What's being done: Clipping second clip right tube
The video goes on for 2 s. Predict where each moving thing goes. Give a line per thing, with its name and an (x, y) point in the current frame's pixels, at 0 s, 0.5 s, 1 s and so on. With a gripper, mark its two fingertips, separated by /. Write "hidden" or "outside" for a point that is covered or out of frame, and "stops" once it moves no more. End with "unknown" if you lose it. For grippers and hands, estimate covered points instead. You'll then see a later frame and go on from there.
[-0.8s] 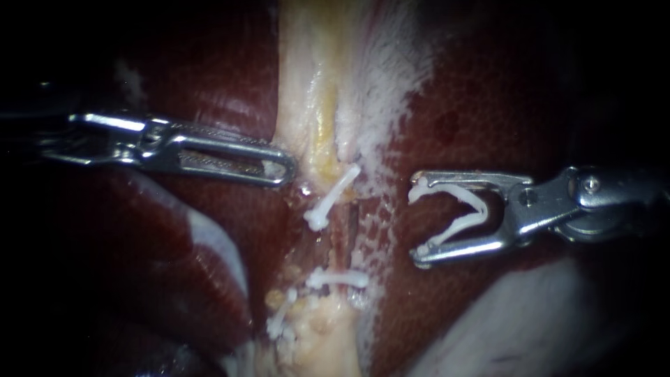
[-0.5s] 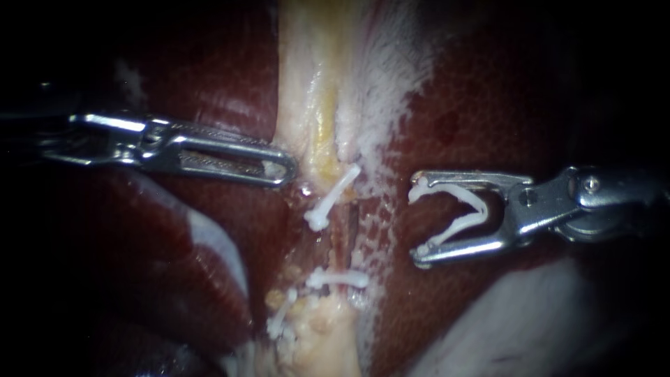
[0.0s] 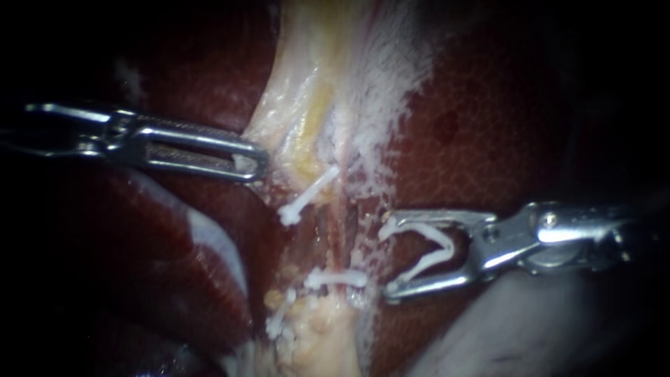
white V-shaped surgical clip: (419, 253) (379, 266) (347, 270) (330, 287) (319, 304)
pale gallbladder tissue: (308, 102) (285, 107) (278, 109) stops
closed white surgical clip: (309, 196) (261, 199) (250, 197) stops
left forceps gripper: (266, 158)/(263, 169) (215, 149)/(211, 159) (202, 145)/(199, 156) stops
right clip applier gripper: (384, 217)/(385, 296) (347, 231)/(345, 305) (318, 237)/(312, 308) (301, 253)/(296, 326) (291, 269)/(286, 343)

